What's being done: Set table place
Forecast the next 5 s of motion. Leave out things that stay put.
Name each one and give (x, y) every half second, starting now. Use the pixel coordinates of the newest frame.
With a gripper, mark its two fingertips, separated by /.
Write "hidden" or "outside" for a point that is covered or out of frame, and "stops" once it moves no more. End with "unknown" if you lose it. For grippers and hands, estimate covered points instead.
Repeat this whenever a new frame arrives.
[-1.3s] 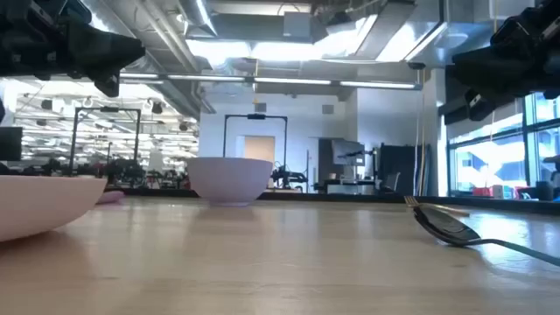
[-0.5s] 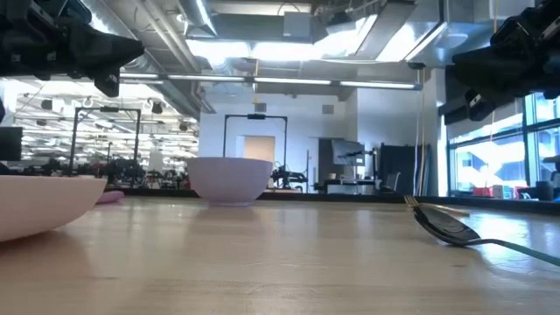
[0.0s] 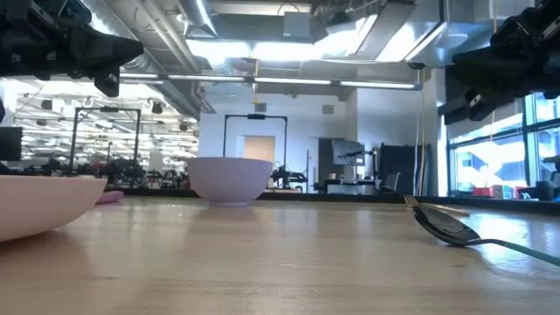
robot's left gripper: (143, 47)/(142, 47) (143, 48)/(142, 45) (144, 49)/(141, 44) (144, 49)/(141, 44) (143, 48)/(141, 45) (143, 47)/(142, 46) (149, 41)/(149, 40) (149, 42)/(147, 35) (138, 42)/(132, 29) (129, 59)/(124, 47) (128, 60)/(123, 47)
robot's right gripper: (452, 61)/(445, 70) (452, 61)/(445, 70) (452, 61)/(445, 70) (452, 61)/(445, 70) (450, 59)/(444, 67) (451, 55)/(445, 64) (469, 25)/(460, 37) (461, 47)/(453, 57) (442, 81)/(438, 91) (424, 81)/(423, 87) (428, 61)/(425, 70)

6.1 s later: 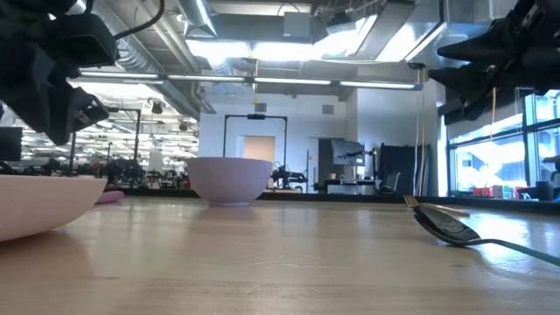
peach plate: (42, 207) (42, 207) (42, 207) (42, 207) (48, 208) (190, 88) (257, 124) (266, 181) (263, 199) (264, 202) (270, 205)
robot's left gripper: (63, 145)/(45, 135) (68, 171)/(51, 166) (63, 167)/(44, 160) (61, 190)/(43, 187) (77, 202)/(72, 200) (180, 143)/(180, 143) (225, 141)/(225, 141) (219, 183)/(219, 183) (216, 188)/(217, 188) (213, 201)/(216, 200) (226, 190)/(233, 187)

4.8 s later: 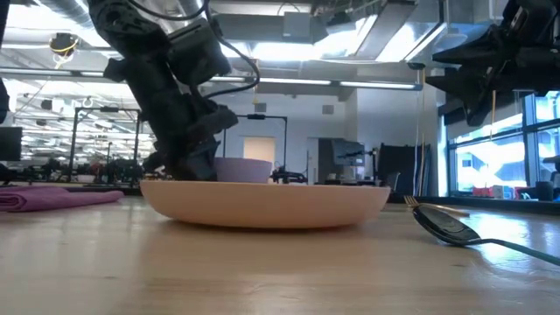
peach plate: (265, 204) (278, 206) stops
robot's left gripper: (215, 199)/(219, 198) (222, 172)/(229, 171) (248, 125)/(250, 124) (248, 140)/(249, 140) (246, 164)/(247, 165) (249, 167)/(249, 168) (249, 165)/(249, 165) (253, 167)/(253, 167) (263, 149)/(263, 149) (283, 132)/(283, 132) (281, 150)/(283, 150)

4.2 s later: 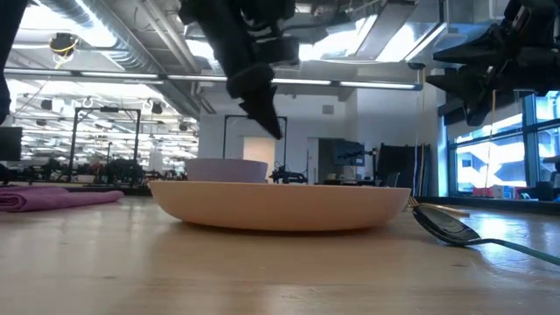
peach plate: (278, 206) (278, 206) (278, 206) (278, 206) (278, 206) (278, 206) (278, 206) (278, 206) (278, 206) (290, 206) (293, 207)
lilac bowl: (227, 180) (227, 180) (227, 180) (227, 180) (227, 180) (232, 181) (255, 146) (272, 98) (263, 141) (276, 166) (278, 168)
robot's left gripper: (282, 136)/(282, 136) (289, 132)/(289, 132) (274, 151)/(279, 152) (254, 157)/(262, 158) (262, 156)/(271, 155) (266, 174)/(271, 175) (272, 140)/(272, 140) (309, 53)/(309, 53) (304, 123)/(304, 123) (318, 151)/(319, 151) (320, 135)/(329, 131)

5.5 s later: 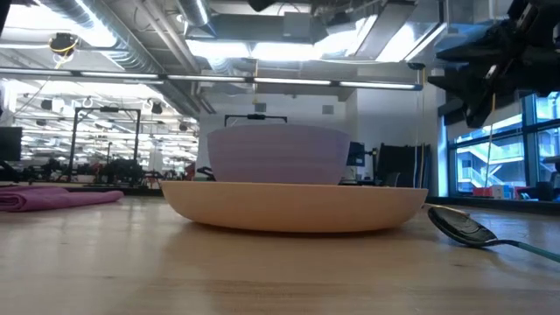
gold fork: (435, 207) (435, 207) (435, 207) (435, 207) (435, 207) (435, 207) (435, 207) (435, 207) (435, 207) (441, 208) (446, 198)
robot's left gripper: outside (375, 11)/outside (380, 15)/(391, 2) (381, 13)/(390, 2) (378, 34)/(386, 26) (365, 24)/(372, 16) (363, 17)/(371, 9) (363, 10)/(370, 1) (362, 4)/outside outside outside
robot's right gripper: (435, 56)/(427, 79) (447, 29)/(433, 54) (443, 38)/(431, 63) (434, 57)/(435, 74) (433, 99)/(441, 108) (433, 155)/(448, 157) (420, 181)/(436, 181) (417, 202)/(434, 200) (415, 211)/(429, 210) (421, 213)/(424, 212) (412, 199)/(414, 199)

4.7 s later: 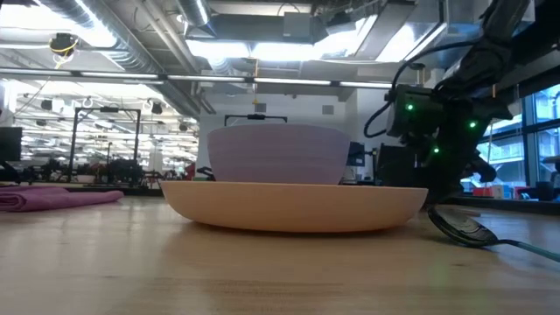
gold fork: (444, 208) (446, 191) (449, 175) (455, 173) (468, 194) (464, 215) (455, 218) stops
robot's right gripper: (420, 211)/(421, 210) (405, 183)/(407, 184) (413, 172)/(415, 173) (405, 161)/(407, 162) (430, 202)/(433, 202) (428, 215)/(432, 215) (423, 217)/(428, 217) (414, 219)/(426, 218) (415, 198)/(429, 197) (413, 138)/(425, 133) outside

